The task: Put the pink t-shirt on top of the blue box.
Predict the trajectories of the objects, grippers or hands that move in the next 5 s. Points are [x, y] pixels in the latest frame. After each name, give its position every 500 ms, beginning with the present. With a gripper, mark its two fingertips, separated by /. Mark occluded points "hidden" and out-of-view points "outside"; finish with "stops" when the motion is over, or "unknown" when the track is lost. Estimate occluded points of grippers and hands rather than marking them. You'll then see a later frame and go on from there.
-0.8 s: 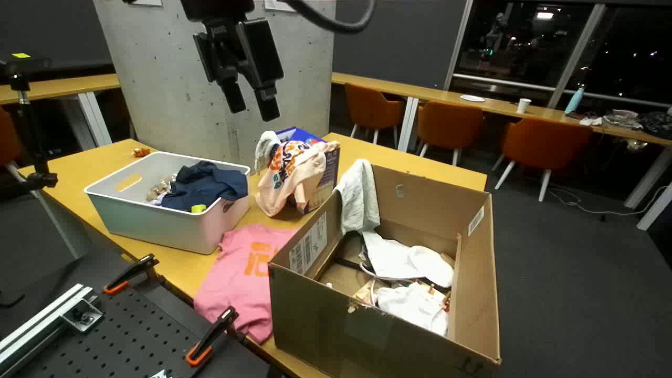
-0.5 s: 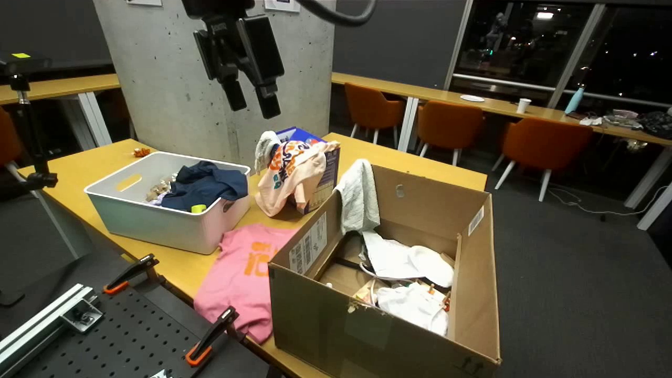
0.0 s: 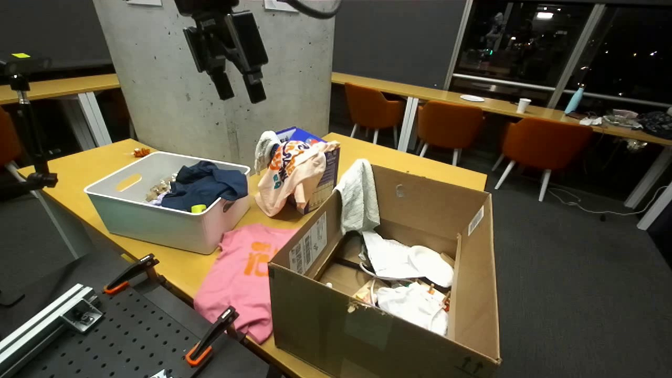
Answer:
gripper: [259, 102]/[230, 99] [242, 117]/[215, 114] [255, 140]/[226, 139] [257, 169]/[230, 165] [255, 206]/[230, 198] [261, 232]/[238, 222] [263, 243]/[241, 232] [267, 249]/[247, 239] [270, 242]/[259, 237] [265, 239]/[263, 238] [267, 236]/[265, 235]

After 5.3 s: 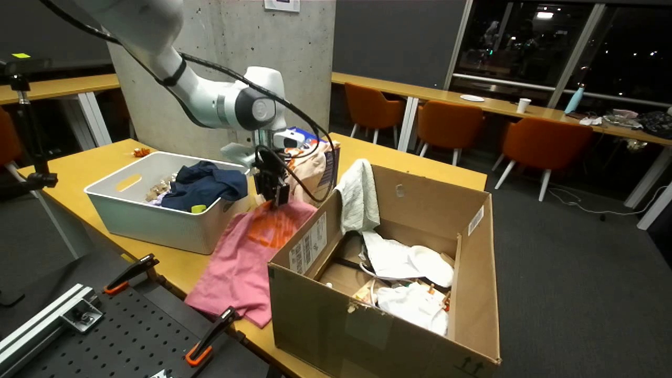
pink t-shirt: [250, 259] [233, 198] [204, 148] [197, 146] [224, 153] [246, 142] [269, 131] [285, 129] [295, 136] [299, 140] [298, 145]
gripper: [274, 211]/[272, 210] [249, 147]/[247, 147] [181, 93]/[179, 94] [209, 95]/[205, 96] [233, 111]/[229, 113] [254, 97]/[251, 99] [283, 78]/[279, 79] [296, 83]/[293, 85] [301, 97]/[298, 99] [303, 94]/[301, 97] [303, 100]/[297, 106]

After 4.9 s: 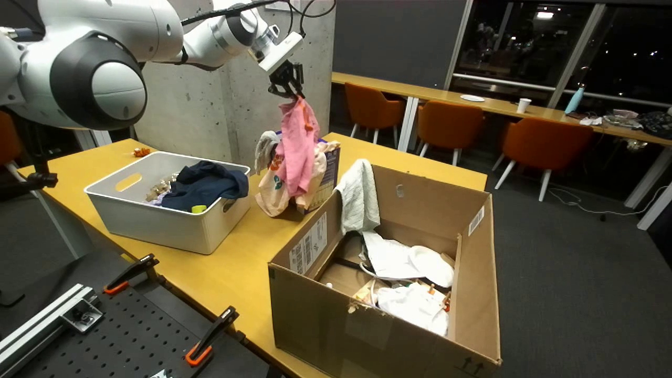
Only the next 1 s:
pink t-shirt: [298, 143] [297, 150] [296, 156]
gripper: [303, 98]/[299, 102] [303, 99]/[289, 111] [287, 104]/[260, 113]

